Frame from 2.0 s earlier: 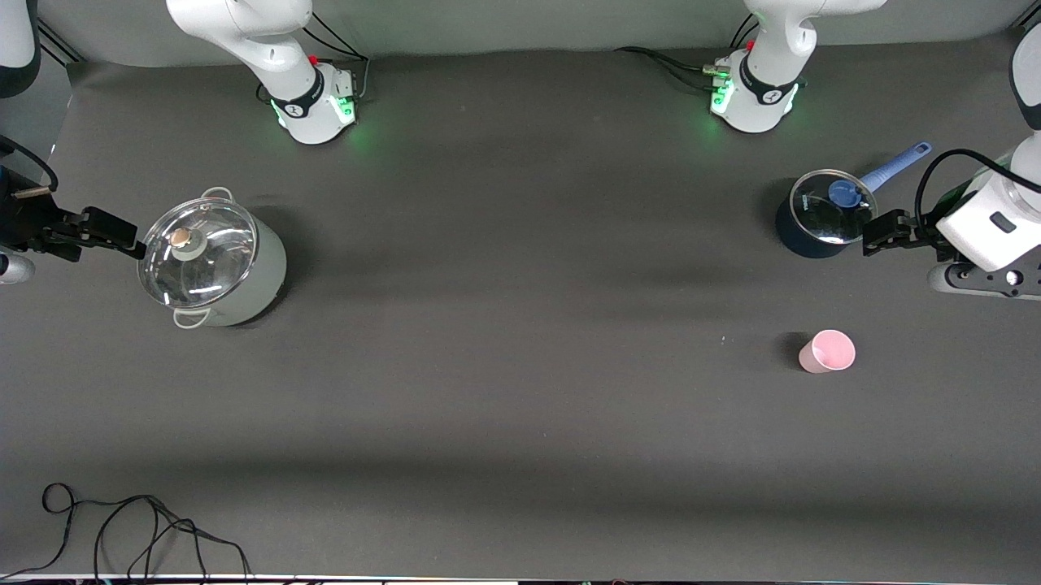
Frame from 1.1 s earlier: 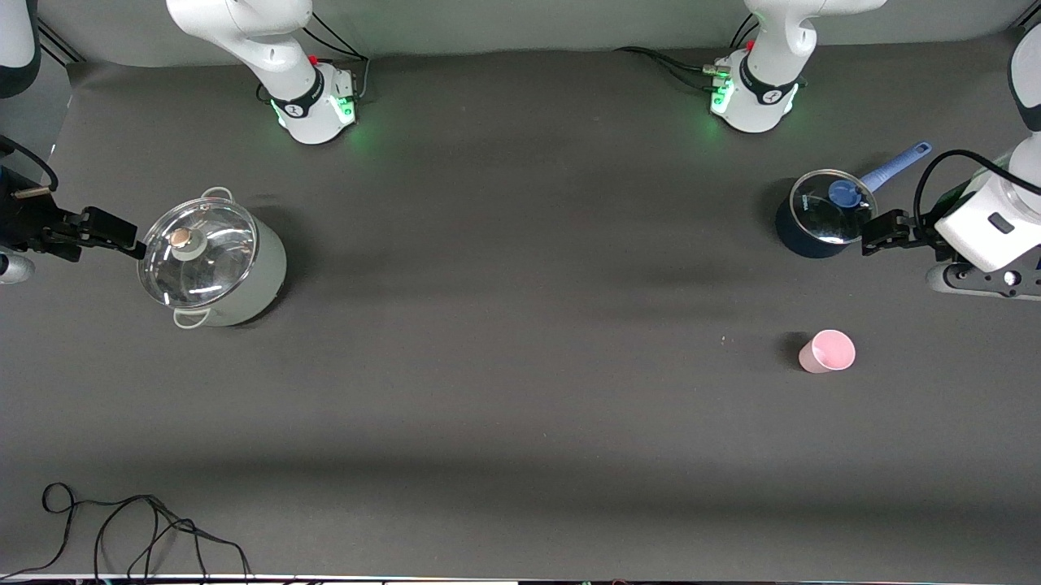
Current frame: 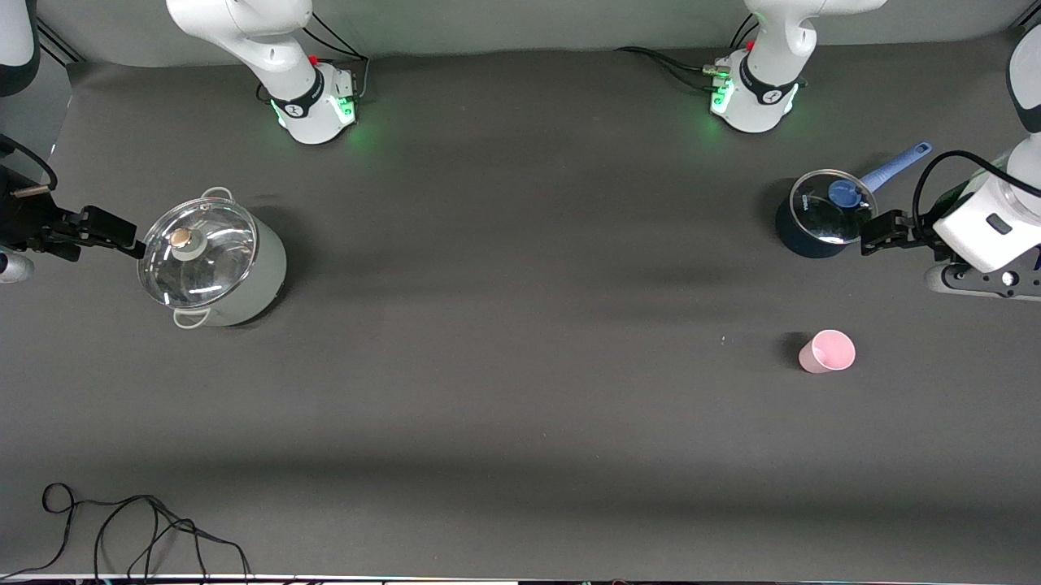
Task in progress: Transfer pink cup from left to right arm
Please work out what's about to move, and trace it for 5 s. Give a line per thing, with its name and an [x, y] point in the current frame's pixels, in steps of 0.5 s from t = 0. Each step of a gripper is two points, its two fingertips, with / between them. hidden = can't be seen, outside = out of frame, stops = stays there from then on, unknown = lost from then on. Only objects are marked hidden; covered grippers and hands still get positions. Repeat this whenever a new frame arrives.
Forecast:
robot's left gripper: [865, 249]/[933, 255] [865, 249]/[933, 255] [939, 240]/[1004, 266] [964, 247]/[1018, 283] [984, 268]/[1025, 315] [953, 302]/[977, 351] [900, 314]/[918, 360] [855, 314]/[871, 356] [831, 320]/[846, 361] [812, 329]/[828, 370] [803, 337]/[819, 376]
robot's right gripper: [81, 255]/[141, 253] [75, 253]/[135, 250] [75, 253]/[135, 250] [76, 253]/[136, 251] [78, 254]/[138, 251] [78, 255]/[138, 252] [79, 249]/[136, 257] [92, 237]/[134, 267] [99, 233]/[133, 271] stops

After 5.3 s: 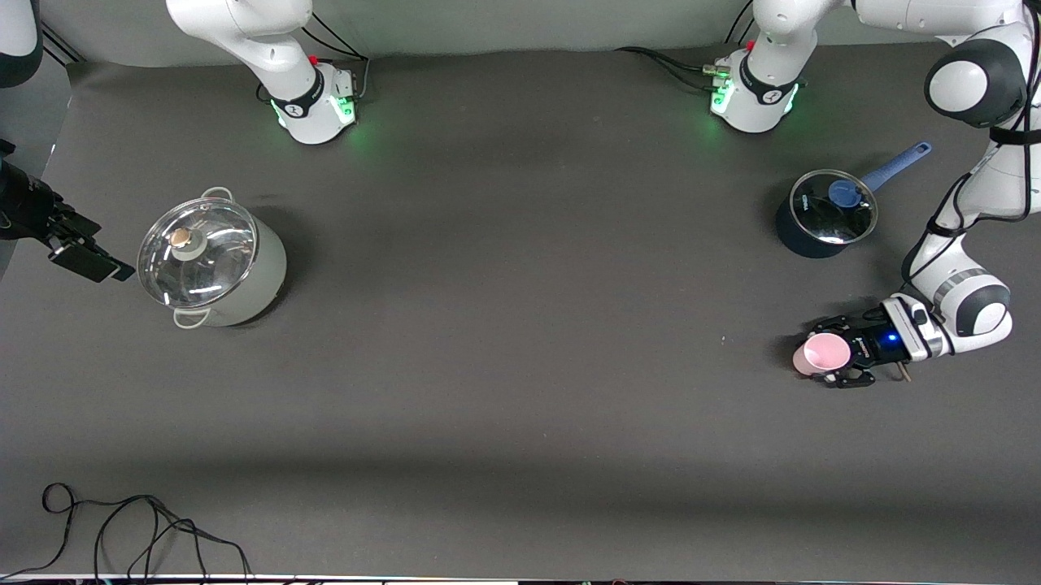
pink cup: [821, 354] [794, 370] [737, 415] [684, 443] [614, 444] [508, 411] [431, 354] [398, 328] stops
robot's left gripper: [799, 346]/[811, 376] [772, 362]/[784, 394] [713, 407]/[725, 443] [657, 432]/[673, 472] [590, 437]/[613, 478] [479, 405]/[509, 443] [406, 346]/[436, 382] [380, 332]/[410, 365] stops
robot's right gripper: [97, 234]/[128, 274] [96, 234]/[127, 274] [96, 234]/[127, 275] [95, 235]/[126, 275] [95, 236]/[126, 276] [95, 236]/[126, 276] [100, 238]/[131, 278] [105, 237]/[136, 278] [168, 238]/[200, 283] [261, 252]/[295, 299] [318, 260]/[355, 306]

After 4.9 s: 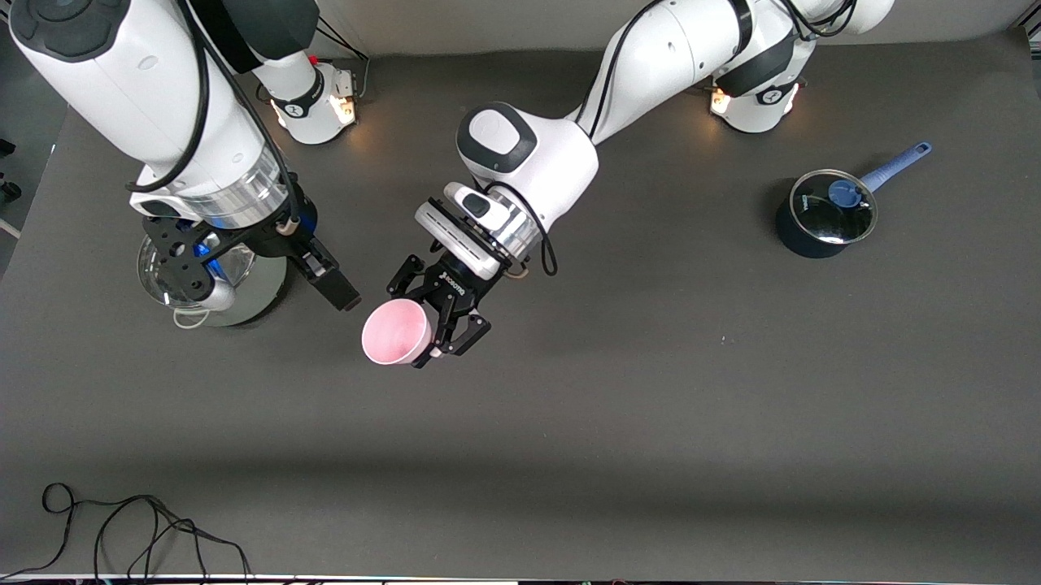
pink cup: [398, 332] [398, 332] [398, 332] [398, 332] [398, 332] [398, 333] [384, 345] [323, 373] [223, 408] [142, 412] [143, 377]
robot's left gripper: [380, 335]/[412, 367] [380, 335]/[412, 367] [380, 335]/[411, 367] [380, 334]/[411, 367] [380, 334]/[411, 367] [381, 336]/[412, 368] [385, 333]/[431, 377] [418, 370]/[462, 422] [550, 385]/[577, 457] [765, 293]/[783, 368] [866, 231]/[909, 294]
robot's right gripper: [315, 258]/[352, 304] [335, 274]/[371, 319] [350, 289]/[386, 333] [359, 295]/[395, 339] [374, 310]/[392, 331] [382, 319]/[385, 322] [376, 329]/[378, 331] [314, 357]/[316, 360] [211, 391]/[212, 393] [122, 400]/[124, 402] [119, 371]/[122, 371]

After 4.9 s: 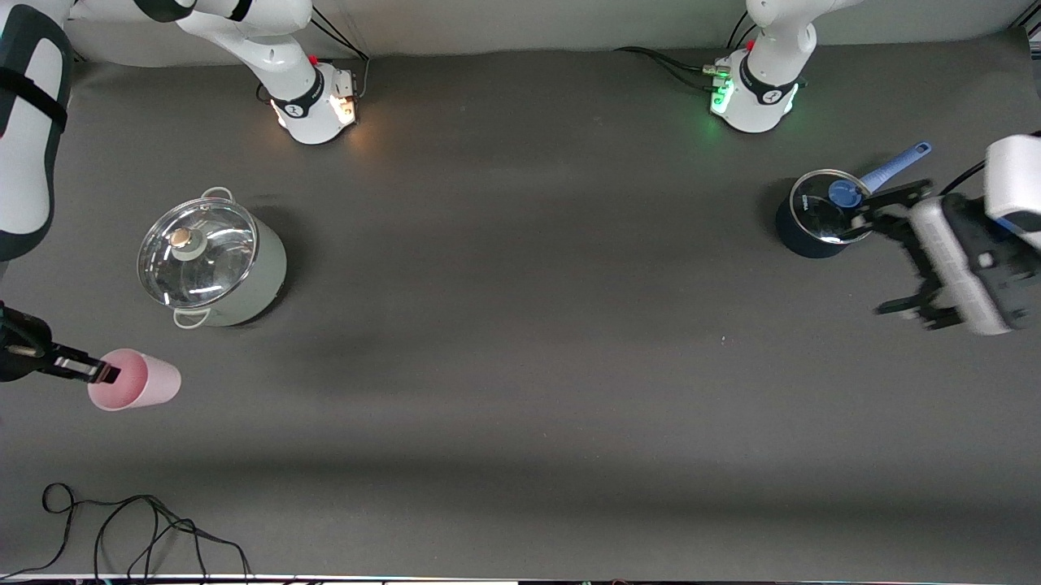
pink cup: [135, 379] [182, 367] [231, 367] [250, 381] [244, 393] [253, 396] stops
robot's left gripper: [844, 239]/[880, 305] [929, 226]/[1000, 259] [893, 237]/[963, 241] [886, 230]/[954, 233] [878, 233]/[949, 233] [879, 243]/[951, 246] [871, 249]/[942, 253] stops
robot's right gripper: [113, 374]/[116, 375] [158, 370]/[161, 370] [213, 372]/[215, 372] [232, 387]/[235, 387] [225, 399]/[227, 399] [235, 401]/[237, 401] [233, 405]/[235, 405] [215, 405]/[241, 402] [206, 402]/[248, 398] [170, 386]/[216, 376] [92, 336]/[148, 325]

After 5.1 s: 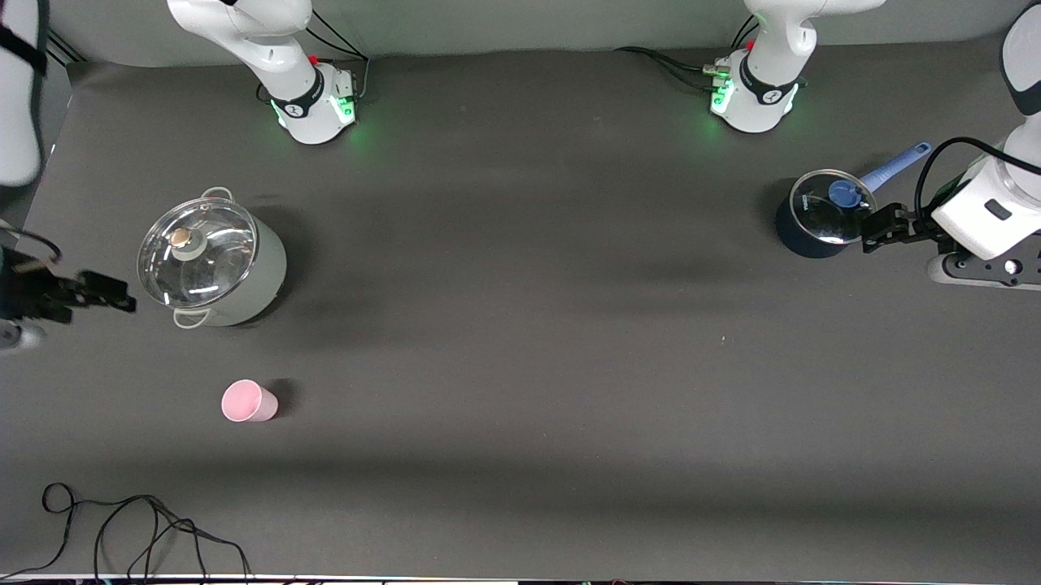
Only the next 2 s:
robot's right gripper: [75, 318]/[133, 308] [58, 270]/[120, 263] [76, 254]/[137, 250] stops

